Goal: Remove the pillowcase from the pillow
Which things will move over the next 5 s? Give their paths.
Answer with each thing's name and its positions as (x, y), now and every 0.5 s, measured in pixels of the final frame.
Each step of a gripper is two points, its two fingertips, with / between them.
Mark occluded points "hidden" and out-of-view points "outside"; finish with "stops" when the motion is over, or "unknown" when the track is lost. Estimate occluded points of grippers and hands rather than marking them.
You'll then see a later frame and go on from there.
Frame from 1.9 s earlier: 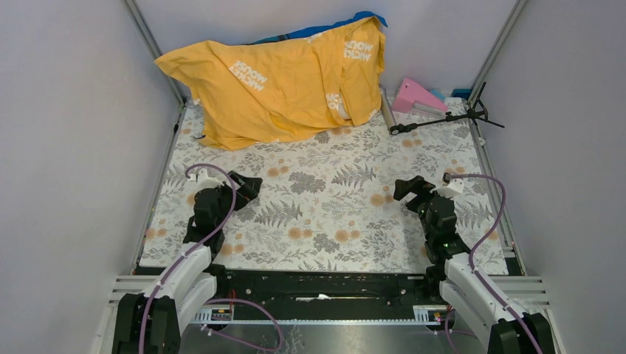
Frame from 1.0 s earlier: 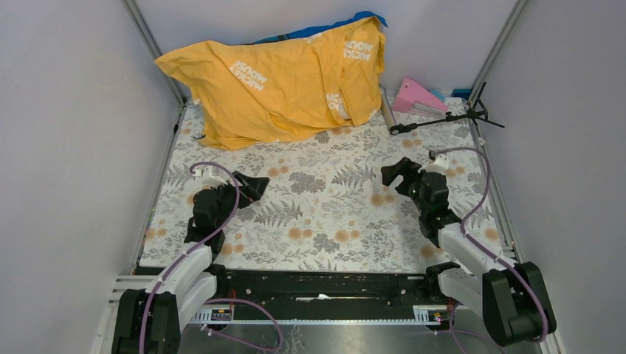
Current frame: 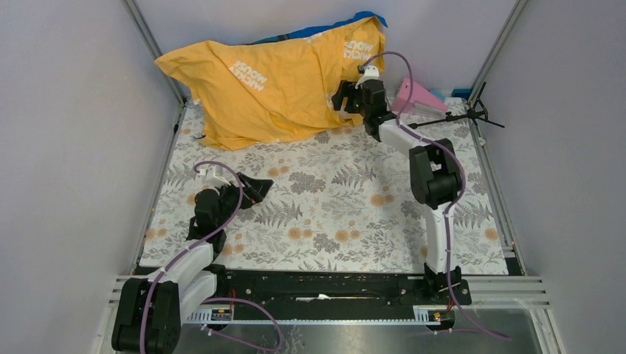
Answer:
yellow pillowcase: (282, 85) (274, 104) (264, 125) (260, 135) (260, 135) (260, 135) (262, 137) (261, 137) (260, 136) (264, 137) (265, 138)
robot's left gripper: (256, 187)/(272, 180) (256, 186)/(272, 180) (254, 178)/(270, 177) (271, 181)/(290, 184) (259, 179)/(280, 177) (258, 184)/(279, 180) (265, 181)/(265, 181) (264, 183)/(264, 183) (265, 184)/(265, 184) (267, 185)/(267, 185) (254, 183)/(254, 183)
robot's right gripper: (332, 99)/(351, 99) (328, 105)/(328, 105) (299, 128)/(319, 121) (317, 178)/(339, 175) (297, 163)/(322, 164) (322, 170)/(333, 170) (351, 187)/(351, 187) (318, 165)/(344, 165) (305, 170)/(333, 175) (338, 187)/(349, 187) (359, 186)/(361, 186)

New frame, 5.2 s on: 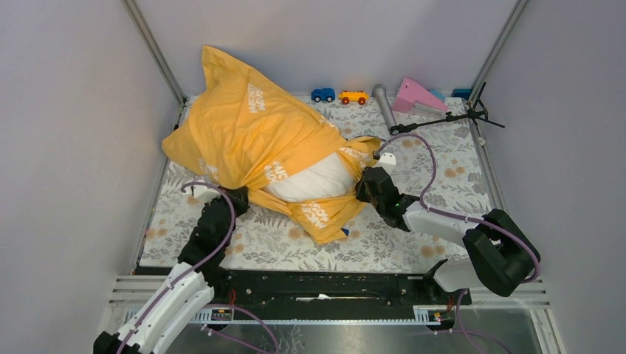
yellow pillowcase: (264, 138) (265, 139) (267, 139) (268, 140) (268, 140) (268, 140) (264, 140) (266, 140) (268, 140) (272, 136) (276, 132)
white pillow: (270, 142) (271, 142) (273, 142) (274, 142) (274, 142) (272, 142) (267, 142) (271, 140) (273, 139) (274, 132) (274, 125)
robot's left gripper: (243, 186)/(243, 186) (250, 184)/(259, 181) (300, 192)/(317, 204) (313, 191)/(337, 204) (307, 185)/(332, 192) (311, 186)/(311, 186) (295, 182)/(295, 182) (310, 166)/(310, 166) (318, 172)/(318, 172) (311, 150)/(312, 150) (297, 126)/(297, 126)
robot's right gripper: (358, 185)/(360, 185) (358, 189)/(358, 189) (354, 190)/(354, 190) (354, 191)/(354, 191) (354, 190)/(354, 190) (352, 191)/(352, 191) (328, 201)/(329, 201) (321, 202)/(335, 197) (321, 209)/(338, 199) (325, 207)/(326, 207) (324, 213)/(338, 207)

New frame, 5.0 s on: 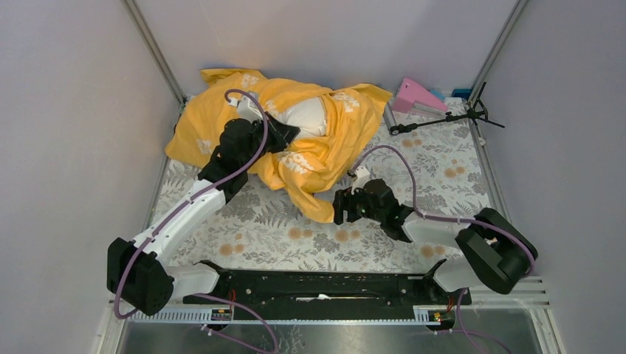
yellow pillowcase: (276, 132) (272, 139) (272, 139) (272, 138) (274, 132) (270, 123) (269, 121) (260, 133) (253, 150) stops
white pillow: (274, 124) (274, 135) (274, 135) (274, 134) (271, 125) (263, 121) (262, 124) (254, 139) (255, 155) stops
robot's left gripper: (297, 128)/(297, 128) (309, 153)/(309, 153) (311, 151)/(312, 151) (310, 149)/(311, 149) (278, 110)/(279, 110) (254, 121)/(254, 121) (244, 133)/(244, 133) (248, 157)/(248, 157) (276, 184)/(276, 184) stops
robot's right gripper: (324, 213)/(339, 206) (323, 215)/(339, 203) (311, 226)/(326, 212) (309, 230)/(318, 219) (315, 212)/(315, 212) (337, 192)/(337, 192) (362, 185)/(362, 185) (362, 194)/(376, 197) (336, 205)/(356, 199) (321, 178)/(343, 173) (324, 195)/(346, 189)

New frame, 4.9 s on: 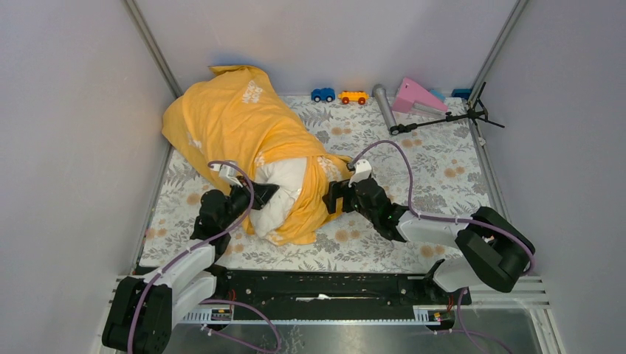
yellow pillowcase: (253, 150) (253, 150) (256, 145) (254, 145) (254, 144) (253, 144) (258, 144) (270, 143) (280, 143) (286, 144) (289, 145)
white pillow: (255, 155) (255, 155) (258, 153) (260, 154) (262, 154) (264, 154) (270, 155) (284, 155) (296, 155) (303, 147) (307, 145)
robot's left gripper: (278, 185)/(278, 185) (278, 185)/(278, 185) (256, 183)/(256, 183) (270, 188)/(271, 188) (278, 186)/(293, 192) (257, 182)/(277, 182) (256, 184)/(277, 182) (260, 185)/(281, 182) (284, 188)/(301, 194) (285, 186)/(305, 194) (289, 185)/(291, 185)
robot's right gripper: (324, 197)/(346, 190) (344, 186)/(344, 186) (377, 181)/(377, 181) (359, 183)/(376, 188) (346, 182)/(368, 184) (328, 191)/(349, 183) (313, 193)/(333, 191) (351, 183)/(351, 183) (364, 178)/(364, 178) (368, 150)/(368, 150) (373, 150)/(373, 150)

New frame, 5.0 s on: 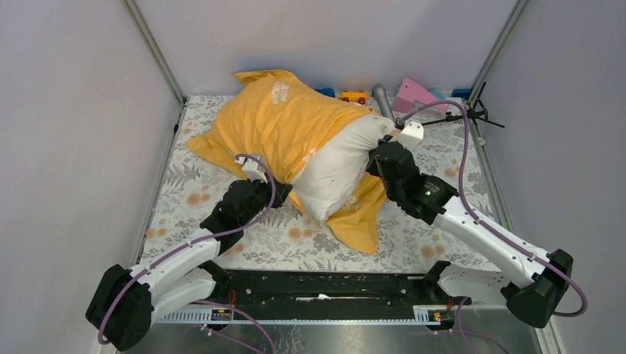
yellow pillowcase: (289, 145) (332, 154) (303, 147) (294, 146) (293, 148) (292, 151) (289, 148) (288, 146) (288, 144) stops
white pillow: (306, 145) (355, 152) (314, 150) (301, 147) (297, 147) (294, 148) (296, 151) (301, 155) (307, 160) (311, 164) (310, 164)
robot's left gripper: (288, 185)/(290, 185) (250, 184)/(259, 181) (293, 190)/(310, 204) (294, 188)/(316, 196) (285, 191)/(286, 191) (275, 190)/(276, 191) (282, 195)/(282, 195) (309, 219)/(309, 219) (328, 208)/(337, 219) (284, 186)/(307, 199) (285, 190)/(308, 196)
robot's right gripper: (374, 151)/(374, 151) (428, 151)/(428, 151) (359, 167)/(359, 167) (334, 177)/(335, 177) (365, 166)/(392, 168) (350, 191)/(372, 184) (348, 168)/(349, 168) (350, 140)/(350, 140) (350, 122)/(373, 128) (372, 142)/(397, 150) (357, 196)/(382, 202)

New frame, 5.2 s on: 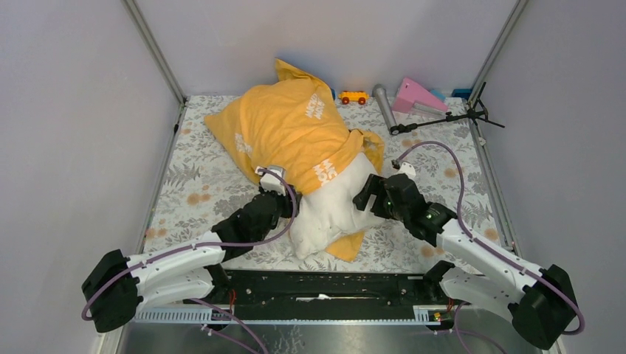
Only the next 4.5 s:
yellow pillowcase: (291, 141) (294, 139) (292, 138) (292, 138) (292, 141) (289, 152) (283, 166) (277, 168) (275, 169) (280, 165)
white pillow: (310, 164) (315, 163) (320, 173) (319, 173) (321, 171) (328, 166) (332, 172) (327, 159) (328, 158) (341, 163)
robot's left gripper: (288, 190)/(300, 193) (275, 182)/(275, 182) (276, 185)/(276, 185) (282, 189)/(282, 189) (282, 188)/(282, 188) (279, 182)/(279, 182) (272, 185)/(278, 185) (295, 209)/(314, 214) (305, 221)/(324, 222) (301, 205)/(301, 205)
robot's right gripper: (355, 200)/(377, 206) (395, 182)/(395, 182) (390, 161)/(408, 167) (331, 198)/(357, 185) (337, 215)/(347, 208) (398, 177)/(398, 177) (392, 179)/(392, 179) (379, 153)/(379, 153) (375, 146)/(375, 146) (400, 144)/(400, 144)

